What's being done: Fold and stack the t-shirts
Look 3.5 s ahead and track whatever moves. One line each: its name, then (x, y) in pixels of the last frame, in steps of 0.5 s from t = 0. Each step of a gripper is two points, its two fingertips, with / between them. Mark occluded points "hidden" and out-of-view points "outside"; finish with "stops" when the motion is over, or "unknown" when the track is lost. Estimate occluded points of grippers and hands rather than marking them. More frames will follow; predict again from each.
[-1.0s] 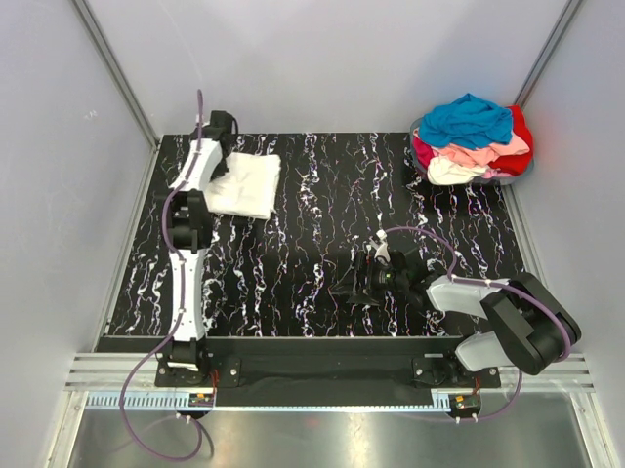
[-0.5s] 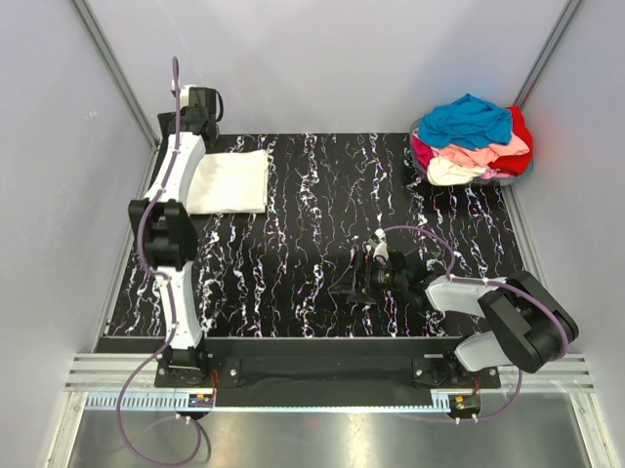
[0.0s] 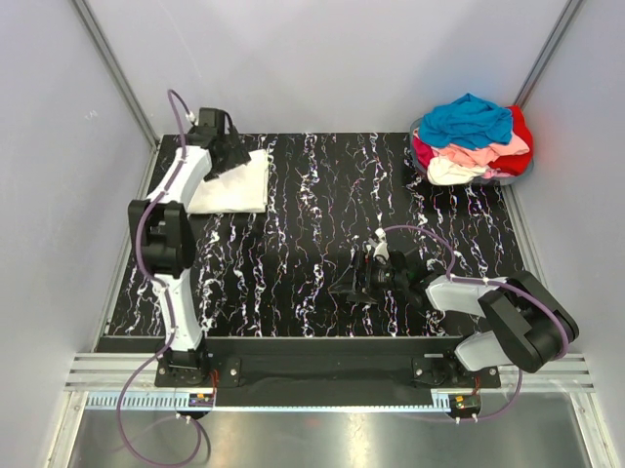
folded white t-shirt: (229, 182) (225, 178) (218, 174) (193, 171) (187, 162) stops
robot's left gripper: (218, 175)/(244, 162) (227, 199)/(252, 187) (209, 188)/(232, 175) (185, 187)/(204, 169) (180, 175)/(198, 155) (181, 152)/(199, 129) (246, 175)/(276, 159) (206, 247)/(243, 243)
robot's right gripper: (331, 290)/(347, 297) (331, 290)/(347, 297) (333, 288)/(348, 296) (334, 287)/(348, 295) (335, 285)/(348, 295) (336, 286)/(349, 296) (340, 285)/(352, 293) (346, 284)/(360, 292)

